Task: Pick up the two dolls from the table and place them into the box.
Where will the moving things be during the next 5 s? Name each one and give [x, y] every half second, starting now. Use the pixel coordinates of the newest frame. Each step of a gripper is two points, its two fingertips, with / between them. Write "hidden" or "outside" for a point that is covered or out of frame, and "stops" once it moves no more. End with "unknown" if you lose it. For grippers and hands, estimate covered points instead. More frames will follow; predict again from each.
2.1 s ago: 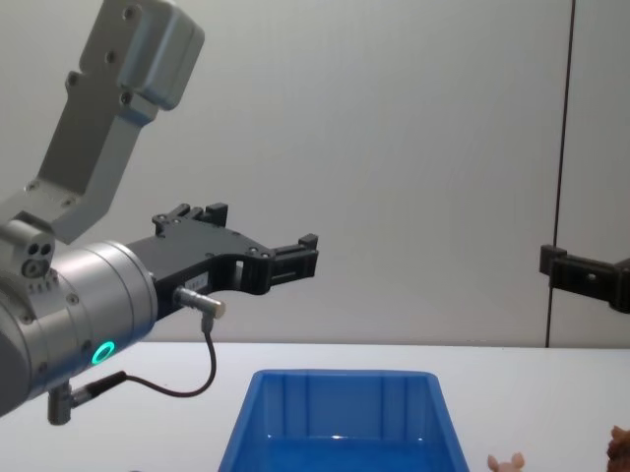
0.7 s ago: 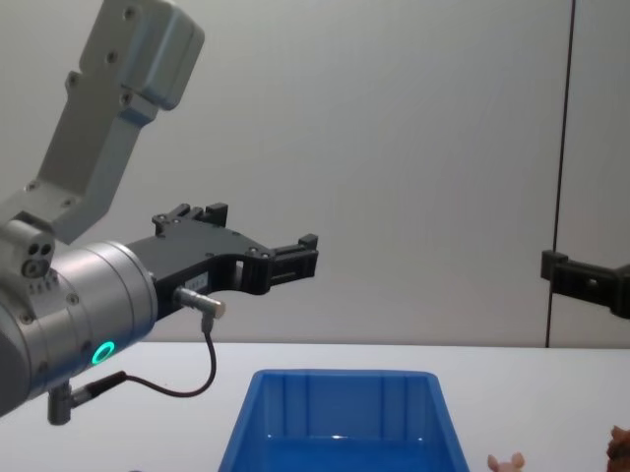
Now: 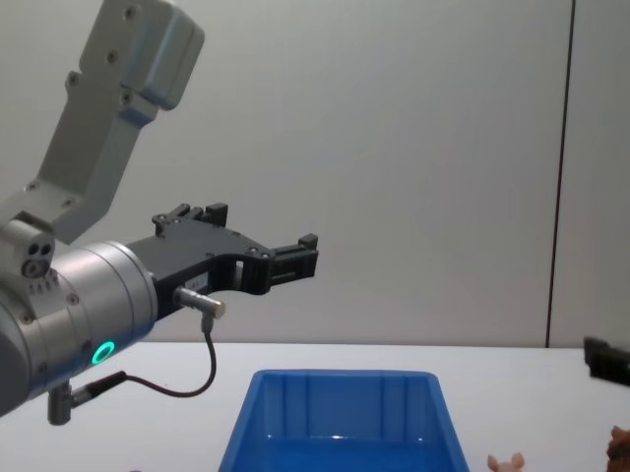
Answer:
brown lion toy: [623, 458] [623, 458] [623, 458] [622, 459] [611, 449] [587, 421] [498, 388] [396, 406] [338, 463] stops
robot's right gripper: [589, 351]/outside [615, 430]/outside outside outside outside [582, 457]/[612, 452] [493, 398]/[521, 390] [381, 402]/[414, 390] [337, 420]/[406, 394] [387, 408]/[466, 384] [457, 418]/[542, 395]

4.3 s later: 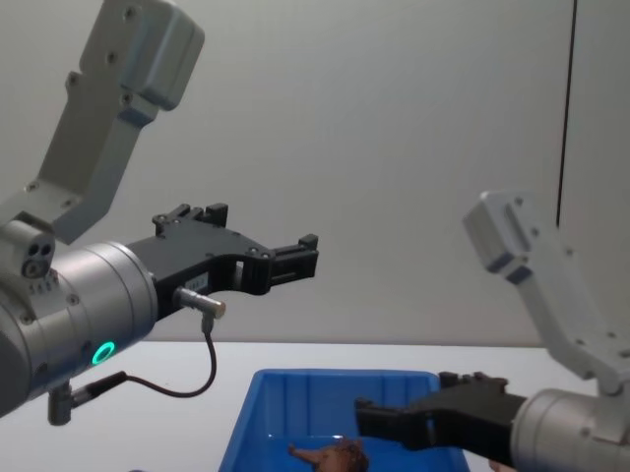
brown lion toy: [337, 462] [337, 462] [337, 462] [337, 462] [337, 462] [337, 462] [329, 462] [317, 461] [304, 460] stops
pink pig toy: [507, 469] [507, 469] [507, 469] [507, 469] [504, 467] [510, 435] [489, 424] [445, 439] [402, 455] stops
robot's right gripper: [361, 415]/[439, 388] [434, 408]/[518, 385] [480, 444]/[566, 420] outside outside outside [467, 403]/[499, 392] [381, 409]/[435, 387] [369, 430]/[449, 399] [435, 417]/[519, 391] [474, 406]/[561, 383]

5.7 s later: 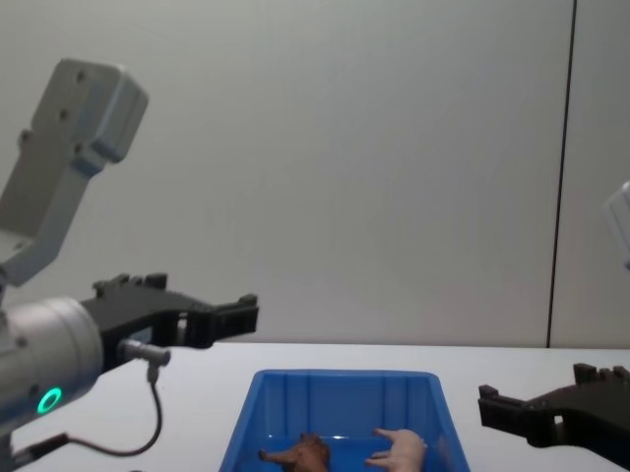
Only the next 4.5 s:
round blue toy: [135, 470] [135, 470] hidden hidden hidden hidden [155, 436] [208, 364] [277, 324] hidden
robot's left gripper: [165, 277]/[249, 297] [116, 345]/[201, 360] [90, 407]/[176, 421] [85, 446]/[170, 460] [111, 470]/outside outside [143, 420]/[159, 423] [195, 333]/[205, 336] [268, 303]/[276, 306] [321, 302]/[360, 314]

